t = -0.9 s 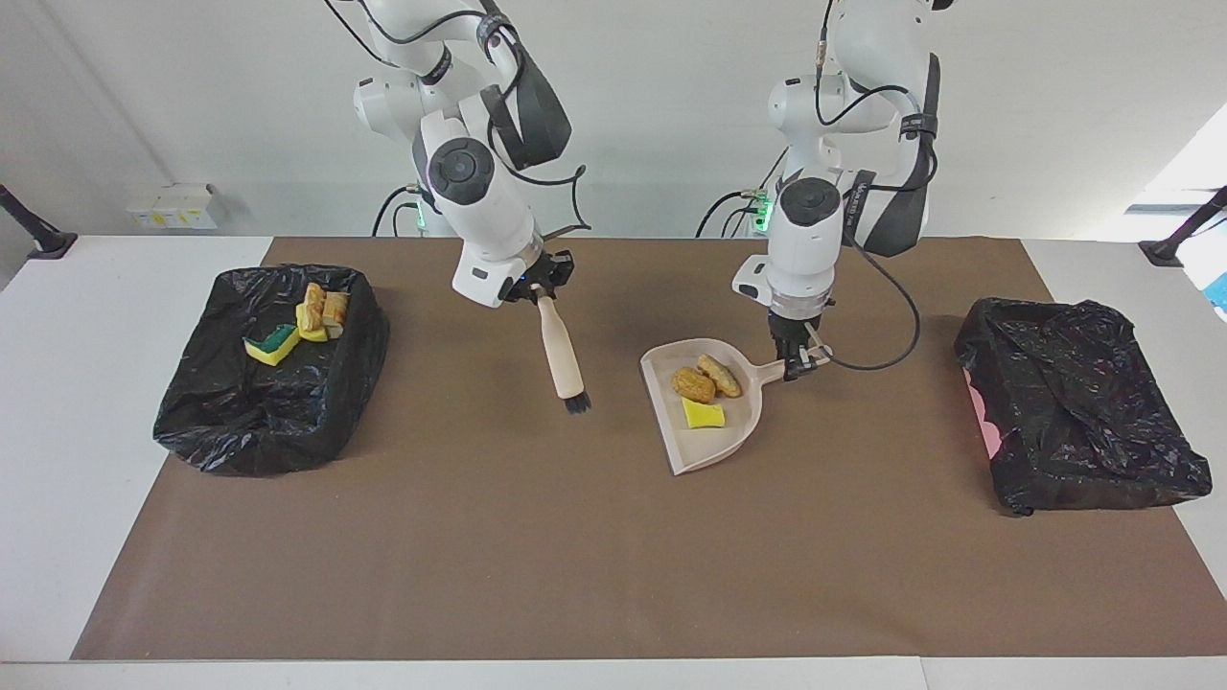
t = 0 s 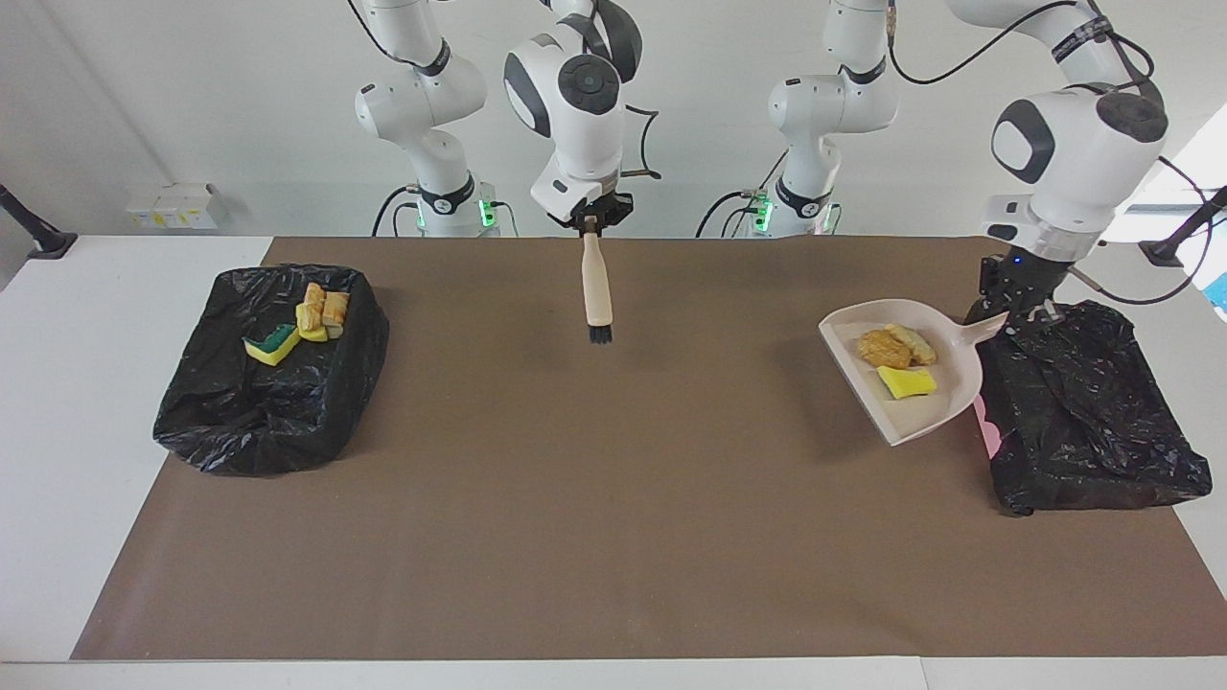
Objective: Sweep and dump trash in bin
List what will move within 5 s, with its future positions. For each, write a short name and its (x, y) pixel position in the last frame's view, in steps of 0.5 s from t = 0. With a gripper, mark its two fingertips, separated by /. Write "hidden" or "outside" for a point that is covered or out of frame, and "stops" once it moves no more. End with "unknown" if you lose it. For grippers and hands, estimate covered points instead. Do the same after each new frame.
beige hand brush: (596, 284) (648, 282) stops
pale pink dustpan: (907, 364) (1042, 339) (1128, 343) (1147, 340) (1157, 334) (1152, 321) (1095, 343) (994, 394) (877, 433) (759, 461) (697, 467)
golden brown bread roll: (882, 349) (1013, 324) (1086, 331) (1076, 354) (1044, 383) (1041, 387) hidden hidden (1041, 387) stops
pale bread piece: (913, 343) (1044, 318) (1128, 322) (1105, 336) (1056, 357) (1049, 360) hidden hidden (1049, 360) stops
yellow sponge piece: (907, 381) (1047, 355) (1128, 360) (1130, 361) (1110, 371) (1104, 387) stops
robot's left gripper: (995, 322)/(1008, 336) (1128, 292)/(1146, 304) outside outside outside outside (1187, 263)/(1208, 275) (1049, 314)/(1070, 323) (892, 354)/(912, 360) (758, 374)/(777, 377) (687, 380)/(706, 381)
robot's right gripper: (587, 234)/(601, 234) (637, 242)/(649, 241) (643, 256)/(656, 256) (642, 251)/(681, 249) (608, 232)/(659, 230) (550, 237)/(608, 228) (461, 259)/(521, 245) (357, 274)/(423, 262) (263, 256)/(334, 255) (259, 267)/(329, 268) (266, 268)/(336, 267)

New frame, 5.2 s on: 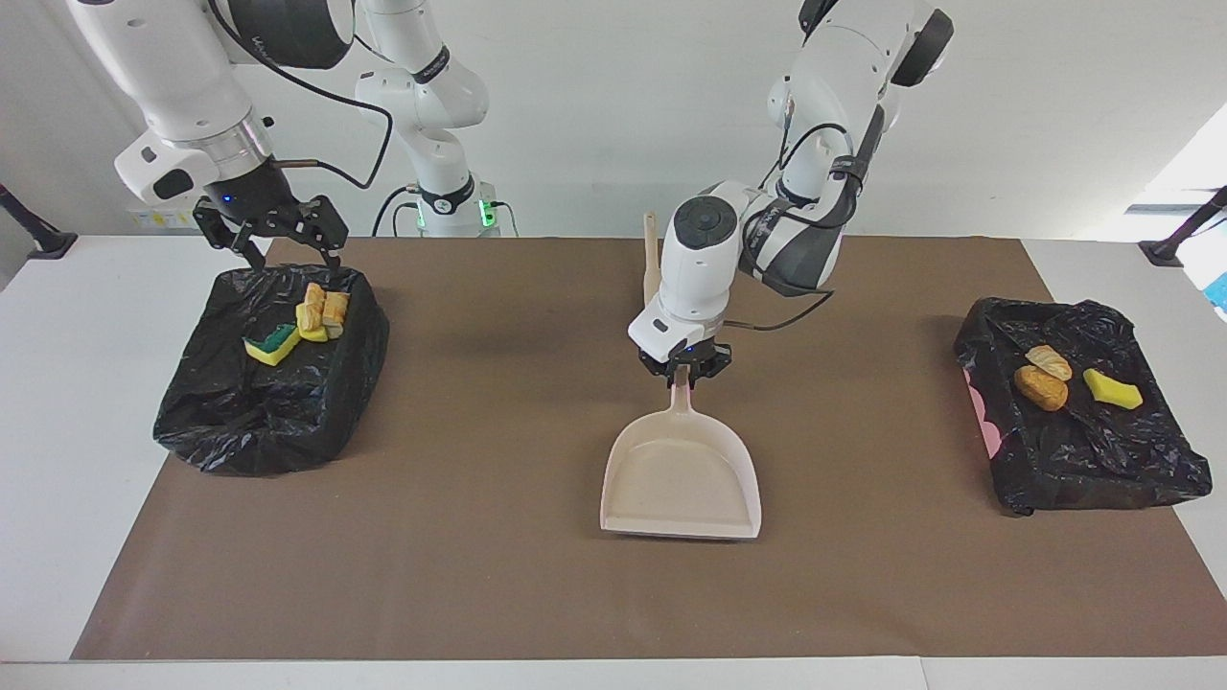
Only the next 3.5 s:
robot's left gripper: (672, 385)/(690, 385) (653, 396)/(671, 396) (644, 395)/(680, 395) (671, 389)/(727, 388) (780, 336)/(843, 339) (878, 269)/(945, 274) (945, 223)/(1018, 229) (944, 222)/(1017, 229)

